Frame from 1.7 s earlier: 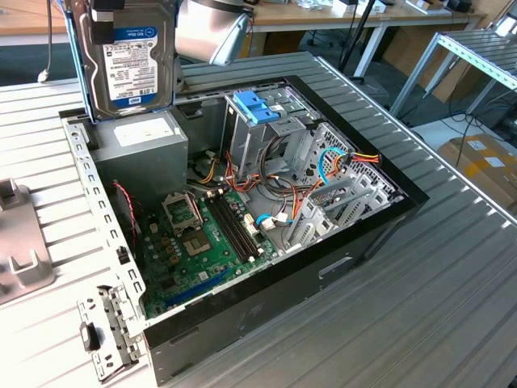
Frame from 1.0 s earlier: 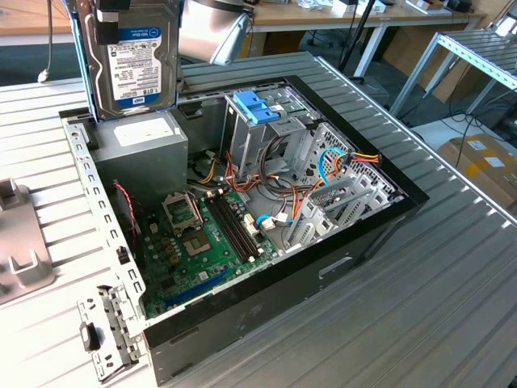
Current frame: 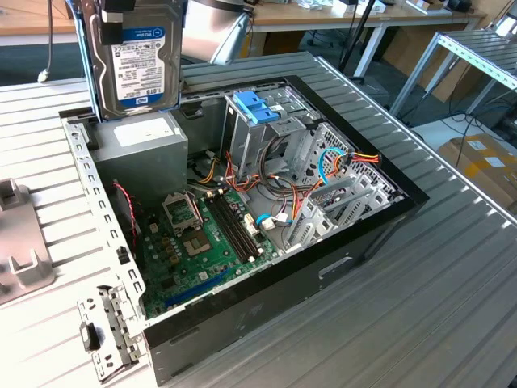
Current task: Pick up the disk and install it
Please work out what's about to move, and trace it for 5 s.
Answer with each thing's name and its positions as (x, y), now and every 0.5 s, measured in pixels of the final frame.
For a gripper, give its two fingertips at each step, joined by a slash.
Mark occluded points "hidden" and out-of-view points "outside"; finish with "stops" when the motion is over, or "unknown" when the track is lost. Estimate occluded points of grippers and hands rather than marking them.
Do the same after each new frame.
hard disk in blue caddy: (132, 53) (135, 54) (137, 54) (139, 54) (141, 54) (143, 54) (145, 54) (147, 54) (149, 55) (151, 55) (154, 55)
gripper: (107, 32)/(116, 46) (109, 32)/(118, 46) (111, 32)/(120, 46) (113, 33)/(122, 46) (115, 33)/(124, 46) (117, 33)/(126, 46) (119, 33)/(128, 47) (121, 33)/(130, 47) (123, 33)/(132, 47) (127, 34)/(136, 47) (129, 34)/(139, 47)

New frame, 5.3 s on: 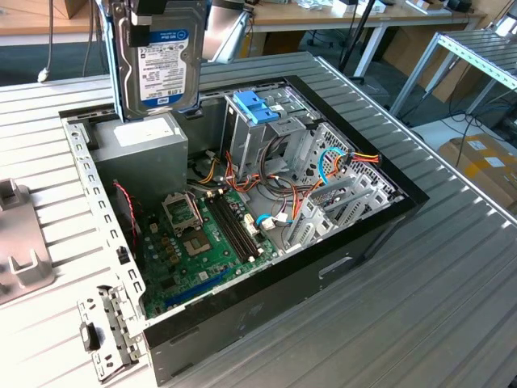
hard disk in blue caddy: (157, 55) (159, 55) (162, 56) (165, 56) (167, 56) (170, 56) (172, 57) (174, 57) (177, 57) (179, 57) (181, 58)
gripper: (132, 34)/(141, 47) (135, 34)/(145, 47) (138, 35)/(148, 48) (141, 35)/(151, 48) (143, 35)/(153, 49) (146, 36)/(156, 49) (149, 36)/(159, 49) (152, 36)/(162, 49) (155, 36)/(165, 50) (157, 37)/(167, 50) (160, 37)/(170, 50)

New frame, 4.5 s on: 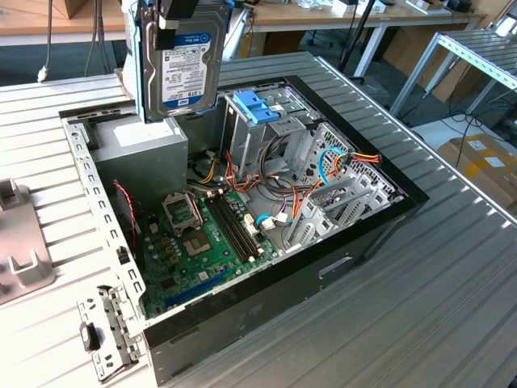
hard disk in blue caddy: (179, 57) (181, 58) (183, 58) (186, 58) (189, 59) (192, 59) (194, 59) (197, 60) (199, 60) stops
gripper: (157, 37)/(167, 50) (160, 37)/(170, 50) (162, 37)/(173, 50) (165, 38)/(176, 51) (168, 38)/(178, 51) (171, 39)/(181, 52) (173, 39)/(184, 52) (175, 40)/(186, 53) (177, 40)/(188, 53) stops

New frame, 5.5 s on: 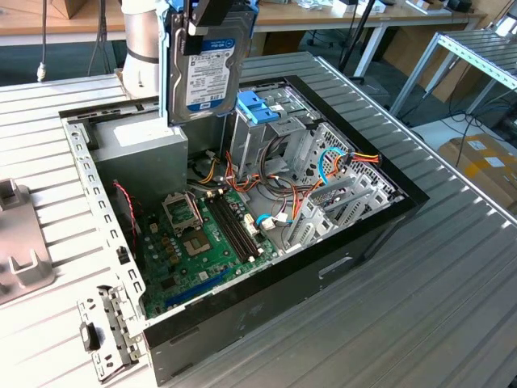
hard disk in blue caddy: (205, 61) (207, 62) (209, 62) (211, 63) (213, 63) (215, 63) (217, 64) (219, 65) (220, 65) (223, 67) (225, 68)
gripper: (183, 42)/(194, 55) (185, 42)/(196, 55) (187, 42)/(198, 55) (190, 43)/(201, 56) (192, 44)/(203, 57) (194, 44)/(205, 57) (196, 45)/(207, 58) (197, 45)/(208, 58) (199, 46)/(210, 59) (202, 48)/(214, 61) (204, 49)/(216, 62)

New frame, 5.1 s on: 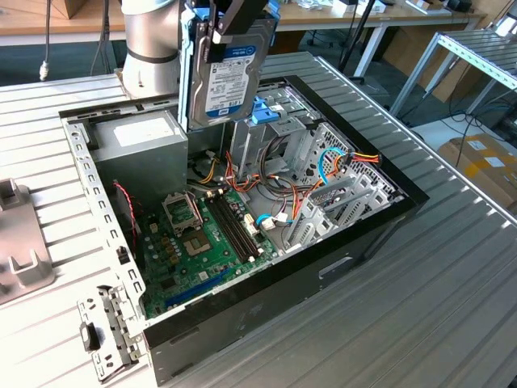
hard disk in blue caddy: (225, 68) (227, 68) (228, 69) (229, 70) (230, 70) (231, 70) (232, 71) (233, 71) stops
gripper: (205, 49)/(216, 62) (206, 49)/(218, 63) (208, 50)/(219, 63) (209, 50)/(220, 64) (210, 51)/(222, 64) (211, 52)/(223, 65) (212, 52)/(224, 66) (214, 53)/(225, 66) stops

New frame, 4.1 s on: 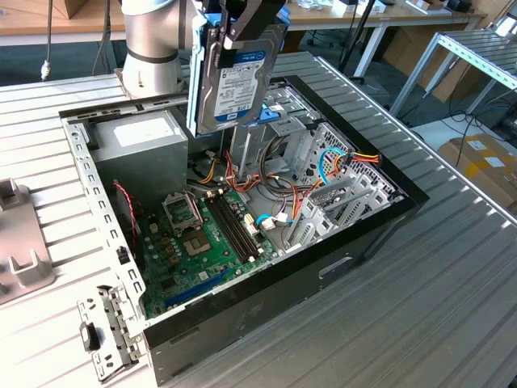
hard disk in blue caddy: (234, 72) (235, 73) (236, 73) (237, 74) (238, 74) (239, 75) (240, 75) (241, 75) stops
gripper: (215, 54)/(227, 67) (216, 54)/(228, 68) (217, 55)/(229, 69) (219, 56)/(230, 69) (220, 56)/(232, 70) (221, 57)/(233, 70) (222, 57)/(234, 71) (223, 57)/(235, 71) (224, 58)/(236, 72) stops

